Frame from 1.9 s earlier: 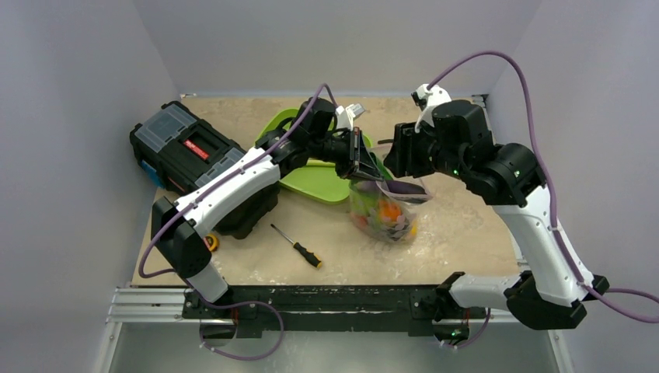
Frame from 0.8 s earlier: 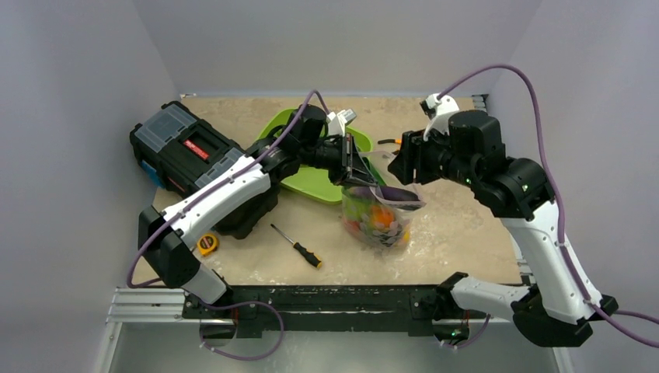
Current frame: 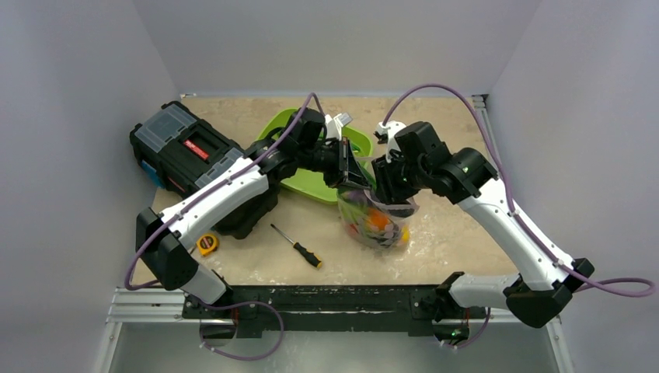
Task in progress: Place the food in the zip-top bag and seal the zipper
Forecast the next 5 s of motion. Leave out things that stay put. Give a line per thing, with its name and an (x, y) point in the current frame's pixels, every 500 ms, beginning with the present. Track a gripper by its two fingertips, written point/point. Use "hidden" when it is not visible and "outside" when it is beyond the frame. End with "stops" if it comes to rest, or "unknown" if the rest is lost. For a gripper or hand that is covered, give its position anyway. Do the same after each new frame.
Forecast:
clear zip-top bag with food: (376, 209) (373, 213) (375, 213) (375, 211) (370, 210) (360, 215) (348, 218) (329, 216) (341, 218) stops
purple eggplant: (389, 205) (383, 207) (380, 209) (372, 200) (378, 218) (377, 213) (368, 210) (364, 208) (386, 206) (389, 212) (382, 223)
robot's left gripper: (370, 187)/(371, 186) (364, 195)/(364, 194) (364, 196)/(364, 196) (354, 205)/(355, 204) (350, 205)/(350, 205) (366, 176)/(367, 176) (335, 195)/(336, 195) (333, 191)/(334, 191) (368, 183)/(368, 183) (360, 183)/(361, 183) (348, 189)/(348, 189)
robot's right gripper: (378, 196)/(390, 190) (374, 211)/(389, 202) (371, 218)/(385, 211) (369, 201)/(384, 196) (375, 223)/(390, 221) (381, 209)/(397, 207) (368, 212)/(381, 208) (361, 211)/(373, 205) (384, 207)/(399, 201) (386, 215)/(401, 208) (382, 229)/(394, 221)

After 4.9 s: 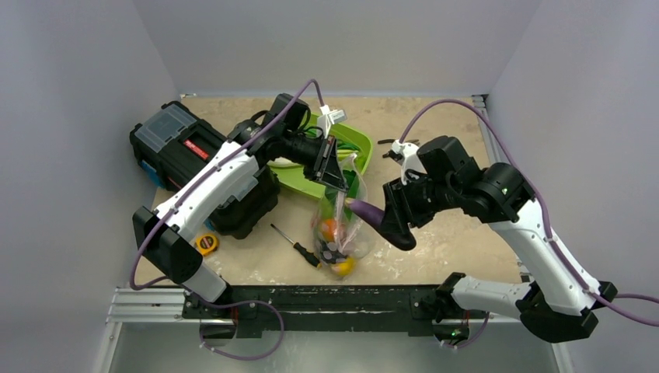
clear zip-top bag with food: (341, 221) (339, 218) (337, 221) (341, 220) (340, 219) (339, 220) (336, 220) (337, 214) (339, 208) stops
purple eggplant: (383, 224) (375, 223) (363, 214) (358, 216) (353, 211) (341, 207) (330, 207) (330, 205) (331, 204) (334, 206) (347, 216)
robot's left gripper: (348, 189)/(348, 189) (354, 184)/(355, 184) (361, 191)/(361, 191) (356, 190)/(357, 190) (353, 185)/(354, 185) (352, 186)/(352, 186) (351, 185)/(351, 185) (343, 178)/(343, 177) (343, 173)/(343, 173) (337, 173)/(338, 173) (292, 186)/(305, 184)
robot's right gripper: (383, 228)/(395, 221) (368, 224)/(381, 217) (357, 216)/(371, 211) (357, 209)/(380, 201) (371, 221)/(389, 214) (361, 209)/(364, 208) (349, 212)/(353, 210) (368, 200)/(389, 192) (353, 231)/(373, 218) (364, 201)/(366, 200) (373, 189)/(374, 187)

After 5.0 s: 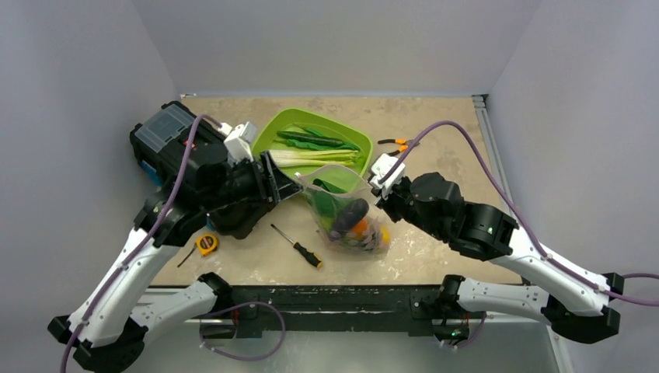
clear zip-top bag with food: (344, 209) (347, 212) (349, 213) (348, 215) (341, 215) (336, 220) (338, 222) (338, 222) (337, 223) (339, 222) (340, 218)
purple eggplant: (349, 218) (351, 220) (353, 222) (353, 224) (347, 225) (344, 228) stops
robot's left gripper: (287, 187)/(301, 186) (283, 194)/(306, 208) (301, 178)/(313, 197) (314, 188)/(316, 194) (305, 194)/(305, 196) (302, 195)/(302, 197) (301, 205)/(302, 207) (302, 205)/(303, 207) (302, 206)/(303, 208) (292, 194)/(297, 210) (280, 183)/(287, 179)
robot's right gripper: (373, 189)/(374, 188) (378, 192)/(380, 190) (384, 197)/(385, 195) (384, 197)/(385, 196) (377, 203)/(381, 195) (317, 215)/(330, 175) (300, 215)/(306, 180) (303, 205)/(305, 179) (303, 198)/(303, 193) (304, 200)/(304, 198) (308, 188)/(308, 186)

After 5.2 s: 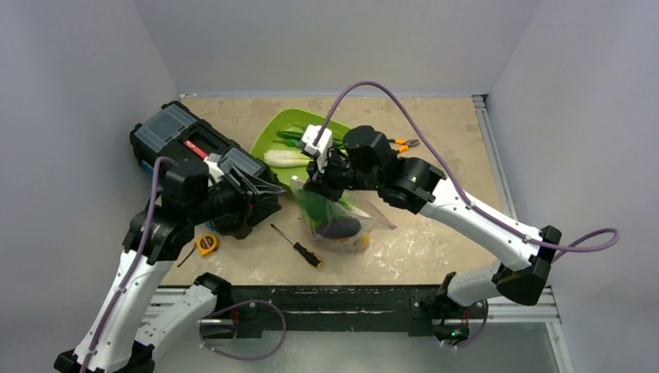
robot's left gripper: (280, 205)/(284, 190) (289, 188)/(291, 165) (291, 179)/(293, 160) (295, 181)/(297, 173) (295, 180)/(296, 176) (302, 184)/(303, 181) (298, 191)/(304, 172) (298, 192)/(301, 182) (295, 190)/(298, 181) stops

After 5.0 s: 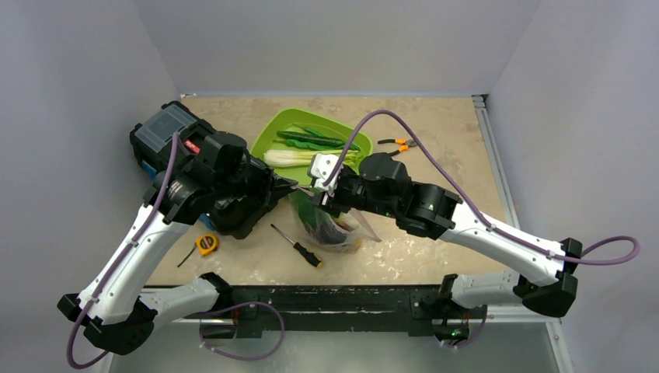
purple eggplant: (327, 232) (327, 232) (328, 231) (328, 230) (328, 230) (326, 231) (333, 227) (341, 232) stops
robot's left gripper: (294, 186)/(295, 184) (294, 186)/(295, 185) (295, 191)/(297, 183) (299, 188)/(299, 185) (305, 186)/(306, 183) (300, 195)/(305, 181) (273, 174)/(286, 169) (297, 189)/(303, 206) (306, 187)/(310, 205) (310, 196)/(311, 199) (307, 193)/(307, 194)
robot's right gripper: (310, 197)/(317, 177) (304, 200)/(309, 186) (307, 197)/(307, 195) (308, 193)/(309, 191) (306, 194)/(306, 192) (305, 194)/(305, 192) (315, 190)/(316, 188) (322, 201)/(322, 199) (324, 202)/(324, 201) (324, 202)/(324, 200) (322, 205)/(323, 186)

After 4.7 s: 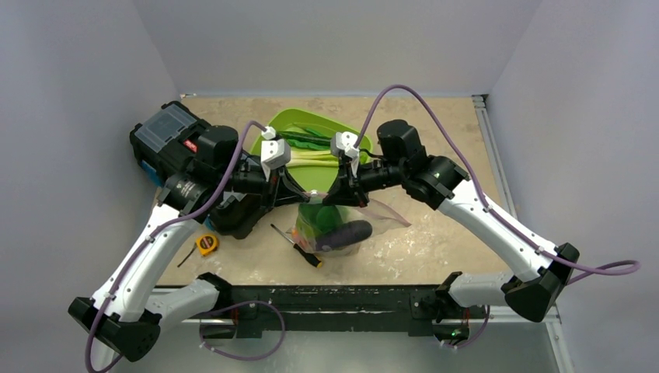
robot's left gripper: (309, 197)/(309, 198) (303, 190)/(303, 191) (303, 189)/(304, 190) (303, 189)/(304, 190) (302, 187)/(302, 188) (293, 179)/(294, 179) (318, 190)/(317, 208) (320, 188)/(321, 208) (322, 194)/(323, 205) (321, 198)/(321, 199) (296, 180)/(296, 181)
robot's right gripper: (324, 201)/(324, 200) (314, 204)/(315, 184) (305, 195)/(306, 184) (304, 192)/(305, 184) (307, 188)/(307, 185) (330, 197)/(331, 195) (323, 200)/(324, 197) (323, 201)/(323, 198) (323, 202)/(323, 199) (323, 203)/(323, 200) (328, 194)/(329, 192)

